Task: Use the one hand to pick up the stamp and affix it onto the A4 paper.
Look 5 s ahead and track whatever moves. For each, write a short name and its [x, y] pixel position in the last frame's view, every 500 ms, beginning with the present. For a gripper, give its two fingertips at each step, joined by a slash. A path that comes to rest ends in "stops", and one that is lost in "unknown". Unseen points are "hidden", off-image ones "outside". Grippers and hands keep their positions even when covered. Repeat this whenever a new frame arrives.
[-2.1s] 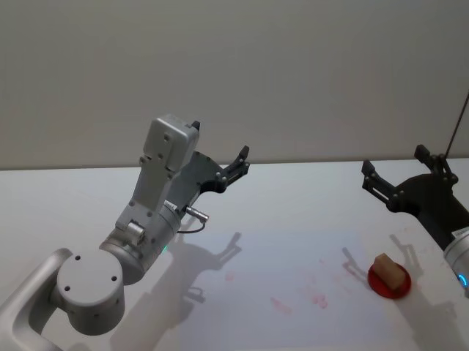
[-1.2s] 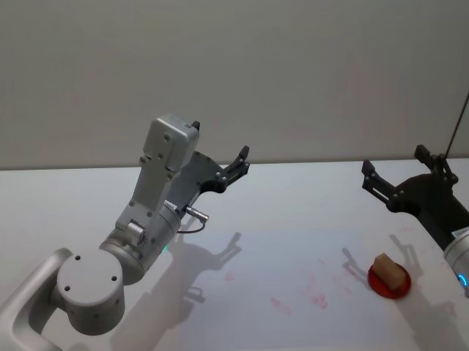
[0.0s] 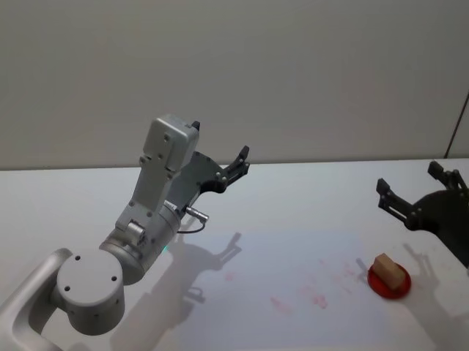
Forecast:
robot's right gripper: [380, 187]/[429, 169] [393, 214]/[440, 195] [394, 232]/[440, 212] [384, 250]/[426, 228] [384, 263]/[425, 240] [383, 272]/[423, 248] [380, 278]/[420, 254] [373, 281]/[413, 257] [365, 281]/[404, 258] [367, 276]/[391, 262] [375, 274]/[384, 269]

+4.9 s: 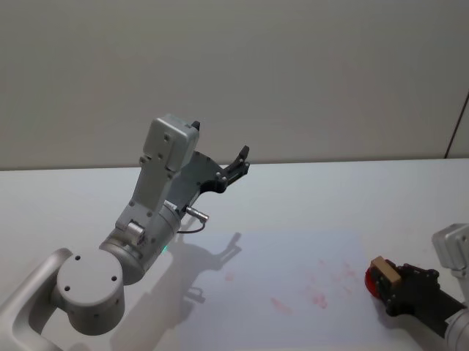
wooden stamp: [385, 273] [387, 275] [389, 276] [390, 277] [390, 268] [374, 253] [349, 235] [327, 254] [304, 273] [302, 292] [304, 301]
robot's right gripper: [374, 274]/[384, 268] [376, 275]/[386, 270] [379, 276]/[388, 271] [381, 279]/[390, 274] [381, 276]/[390, 271] [370, 240]/[380, 235] [339, 234]/[348, 228] [306, 255]/[315, 248] [291, 272]/[300, 264] [291, 294]/[300, 287] [294, 303]/[302, 296]

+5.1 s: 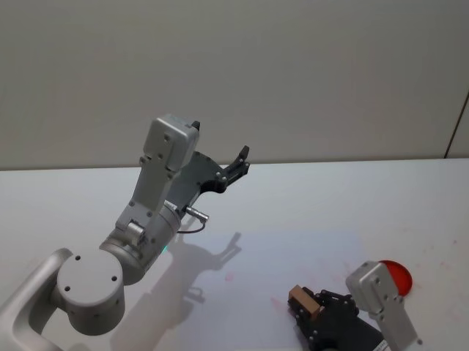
wooden stamp: [304, 303] [304, 303] [304, 299] [308, 273] [326, 247] [360, 240] [393, 246] [412, 258] [413, 266] [406, 272] [399, 273]
robot's right gripper: [294, 304]/[302, 296] [294, 306]/[302, 298] [295, 305]/[303, 297] [294, 272]/[303, 265] [313, 246]/[322, 239] [347, 239]/[357, 233] [381, 244]/[392, 239] [402, 256]/[412, 251] [402, 264]/[412, 259] [395, 270]/[405, 265] [388, 271]/[397, 266]

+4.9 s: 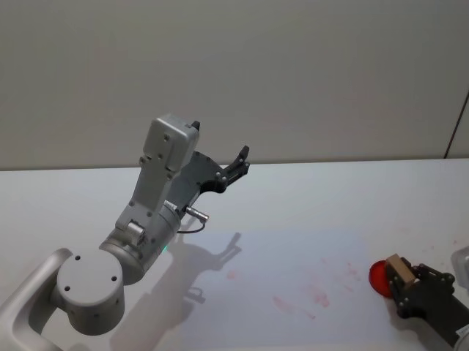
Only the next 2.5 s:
robot's right gripper: [389, 271]/[399, 266] [385, 272]/[395, 266] [374, 272]/[405, 256] [373, 258]/[417, 238] [371, 223]/[418, 206] [366, 170]/[416, 154]

